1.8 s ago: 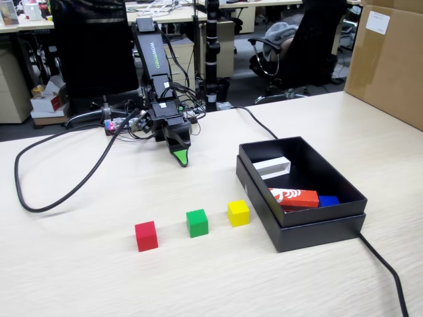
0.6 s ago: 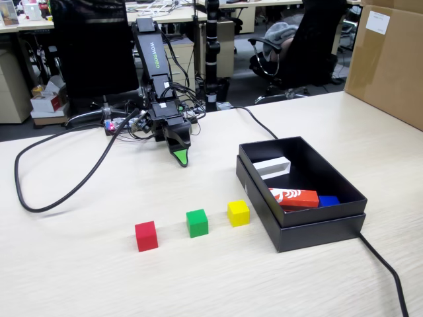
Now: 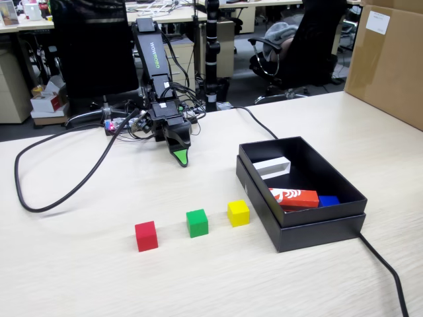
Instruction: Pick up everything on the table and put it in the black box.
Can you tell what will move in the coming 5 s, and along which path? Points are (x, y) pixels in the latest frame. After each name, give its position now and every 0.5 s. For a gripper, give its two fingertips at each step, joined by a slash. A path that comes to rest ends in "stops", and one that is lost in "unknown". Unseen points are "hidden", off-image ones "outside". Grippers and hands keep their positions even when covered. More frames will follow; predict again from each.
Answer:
yellow cube: (239, 213) (239, 213) (239, 213) (239, 213) (239, 213) (239, 213) (239, 213) (239, 213) (237, 211) (230, 205) (219, 165)
black robot gripper: (184, 166)/(186, 148) (184, 166)/(186, 148) (187, 156)/(192, 148) (196, 151)/(205, 150) (216, 176)/(227, 177) (225, 198)/(236, 204) (230, 204)/(244, 212) (233, 205)/(248, 214) (233, 206)/(246, 215) (228, 203)/(238, 213) (217, 168)/(227, 175)

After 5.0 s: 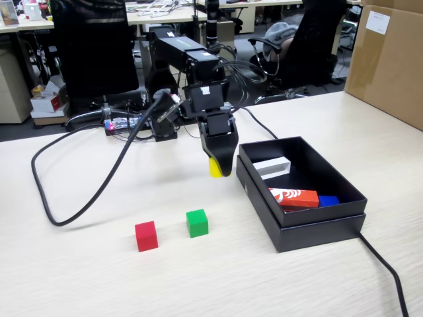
yellow cube: (219, 165) (265, 122) (270, 180) (271, 181) stops
green cube: (197, 223) (197, 223) (197, 223) (197, 223) (197, 223) (197, 223) (197, 223) (197, 223) (197, 223) (218, 187) (238, 151)
black robot gripper: (217, 168)/(227, 175) (262, 124)/(278, 125) (262, 158)/(278, 160) (233, 172)/(245, 175) (205, 185)/(211, 189) (183, 198)/(185, 204) (186, 210)/(190, 219) (194, 216)/(200, 225) (194, 219)/(202, 229) (215, 185)/(225, 192) (235, 152)/(247, 155)

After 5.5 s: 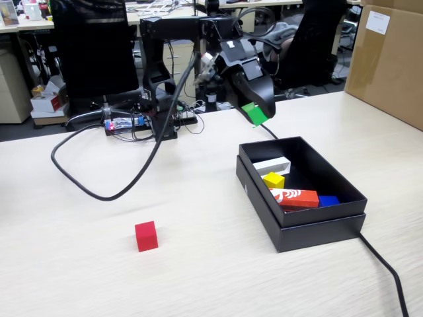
green cube: (259, 114) (276, 162) (291, 175) stops
red cube: (146, 236) (146, 236) (146, 236) (146, 236) (146, 236) (146, 236) (146, 236) (147, 238) (145, 239) (217, 176) (274, 131)
black robot gripper: (255, 119)/(270, 118) (260, 156)/(276, 157) (252, 144)/(273, 135) (191, 167)/(201, 164) (149, 200)/(150, 206) (141, 221)/(139, 231) (144, 228)/(143, 240) (145, 230)/(144, 245) (143, 230)/(140, 244) (211, 173)/(219, 178) (264, 134)/(280, 132)

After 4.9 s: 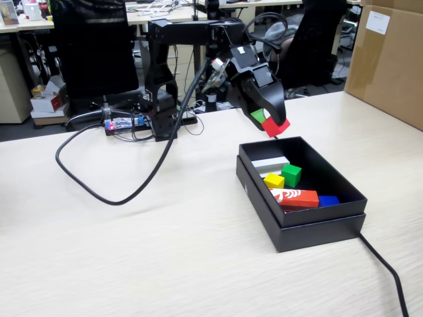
red cube: (276, 125) (270, 157) (271, 165) (272, 172) (273, 177) stops
black robot gripper: (265, 128)/(282, 125) (262, 158)/(275, 160) (232, 162)/(244, 163) (202, 166)/(214, 166) (183, 169)/(194, 166) (181, 168)/(188, 159) (179, 167)/(183, 153) (177, 167)/(180, 149) stops

